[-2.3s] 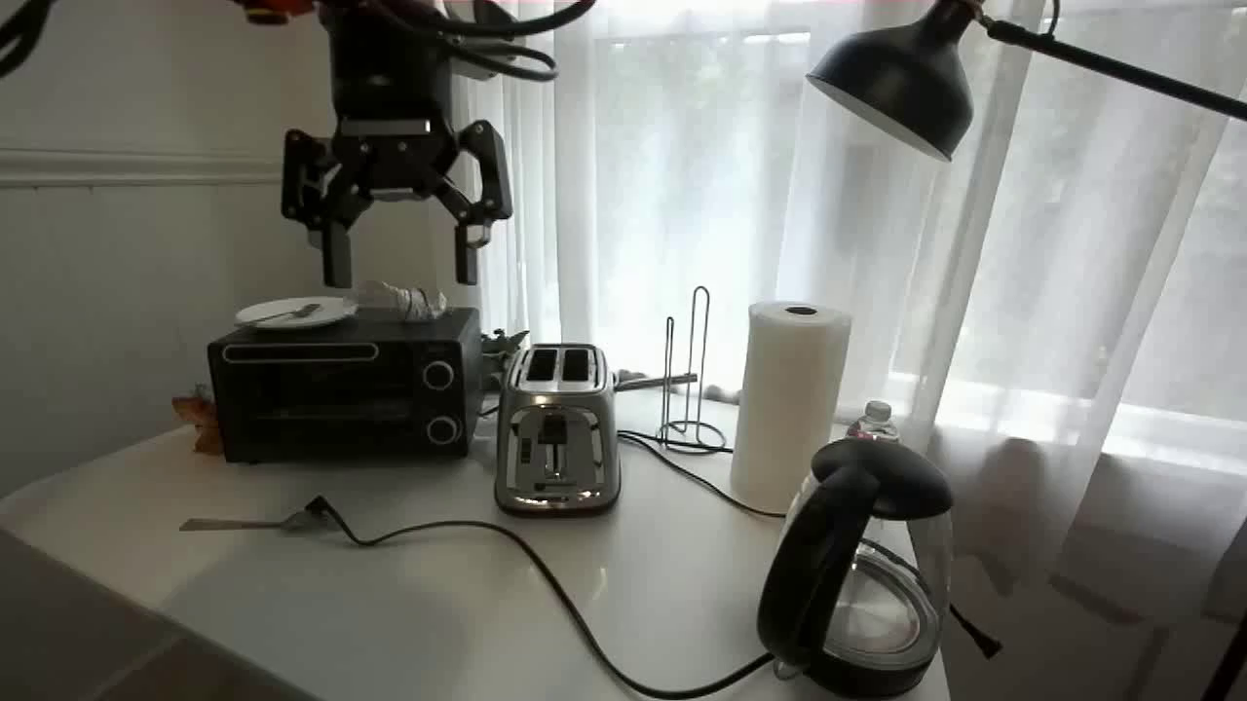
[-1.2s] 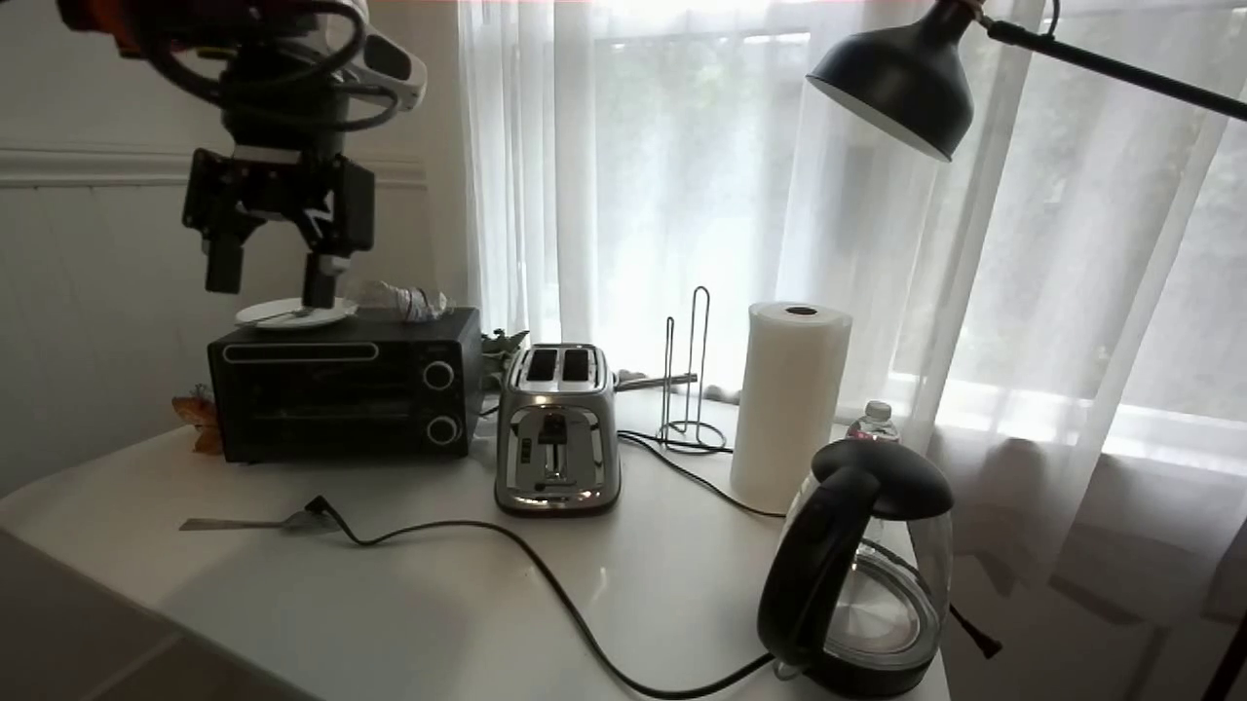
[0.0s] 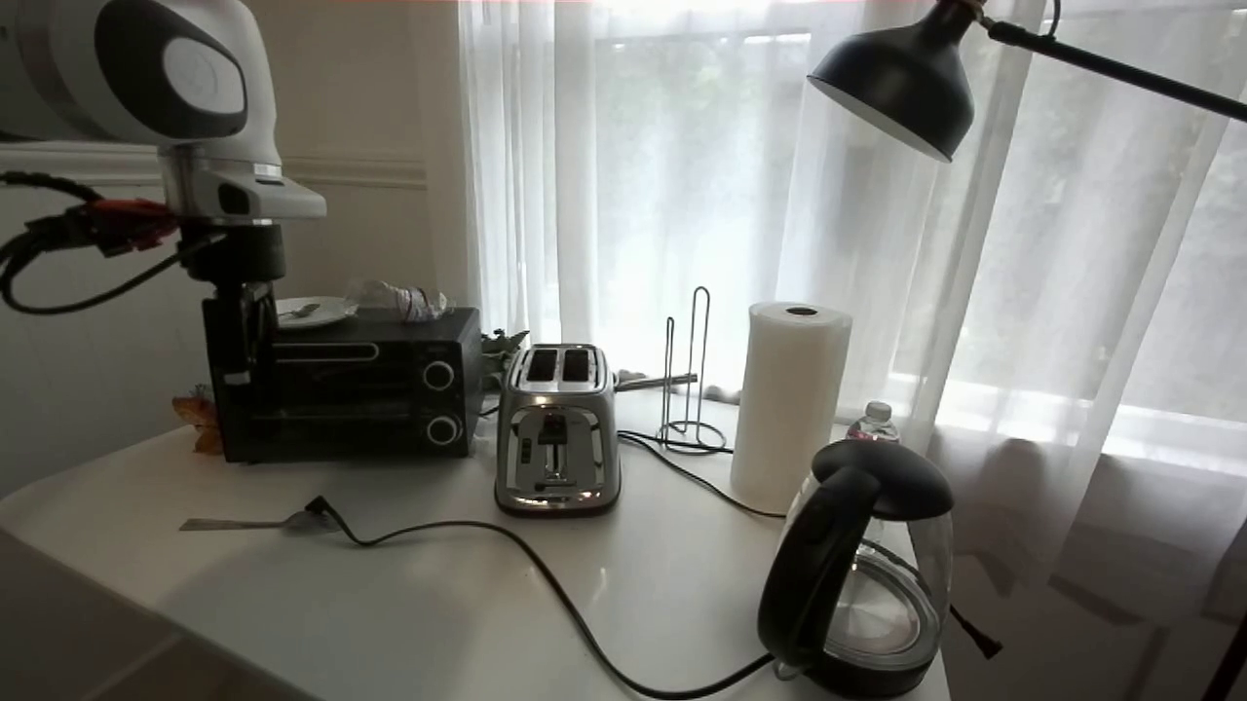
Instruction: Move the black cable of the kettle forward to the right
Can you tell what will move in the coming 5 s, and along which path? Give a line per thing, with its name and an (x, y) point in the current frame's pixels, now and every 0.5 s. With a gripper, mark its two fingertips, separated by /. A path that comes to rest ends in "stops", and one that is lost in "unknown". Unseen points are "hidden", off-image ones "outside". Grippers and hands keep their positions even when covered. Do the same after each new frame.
black kettle cable: (544, 573) (544, 573) (544, 573) (544, 573) (544, 573) (544, 573) (544, 573) (551, 570) (559, 564) (582, 548) (604, 537)
gripper: (248, 404)/(268, 378) (248, 417)/(270, 392) (247, 421)/(272, 392) (259, 474)/(294, 438) (289, 506)/(326, 467) (314, 518)/(351, 479) (325, 525)/(354, 497) (333, 524)/(351, 507) (355, 495)/(359, 491) (433, 428)/(436, 424) (461, 388)/(466, 385)

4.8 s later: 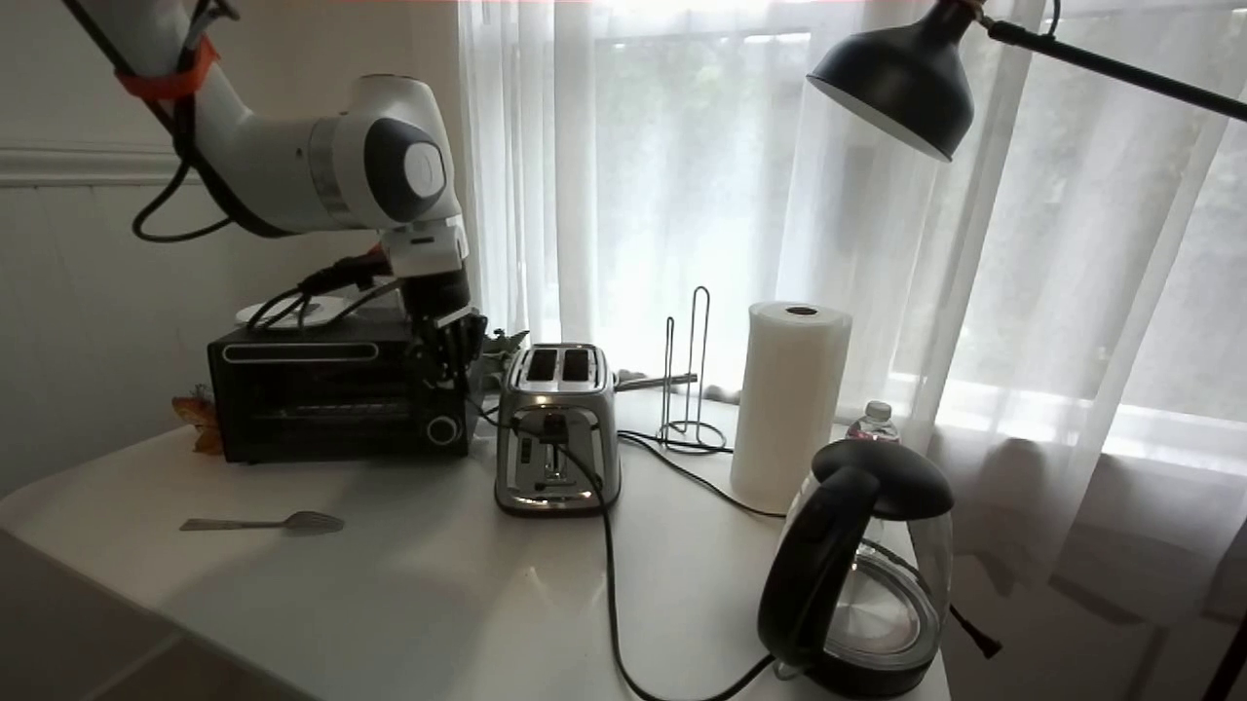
black kettle cable: (608, 537) (598, 536) (615, 528) (652, 511) (671, 499) (679, 490) (693, 504) (710, 523) (727, 541) (720, 547) (713, 553)
gripper: (458, 401)/(462, 398) (438, 399)/(443, 396) (437, 420)/(443, 419) (510, 369)/(515, 366) (544, 341)/(549, 338) (543, 343)/(549, 339) (565, 344)/(571, 342) (614, 355)/(620, 354) (639, 390)/(645, 390) (645, 406)/(665, 404) (634, 368)/(682, 364)

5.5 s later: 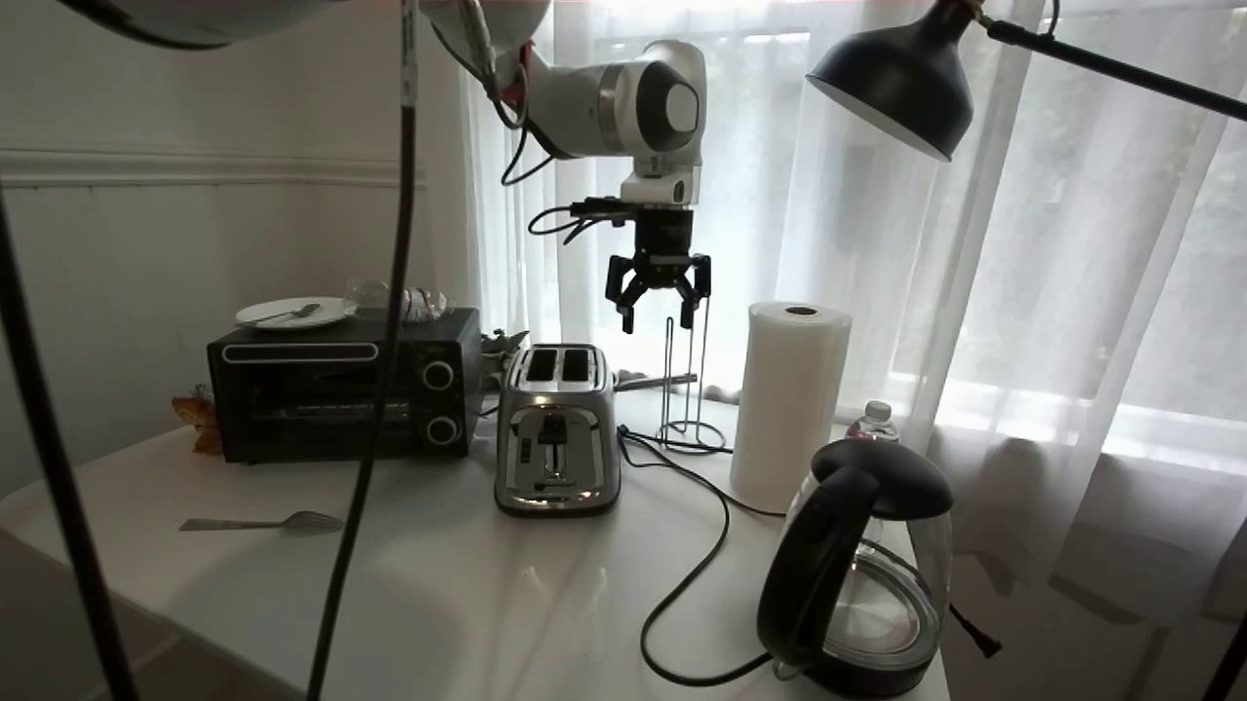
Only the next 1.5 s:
gripper: (631, 335)/(685, 329) (600, 317)/(646, 313) (563, 306)/(595, 300) (513, 321)/(525, 308)

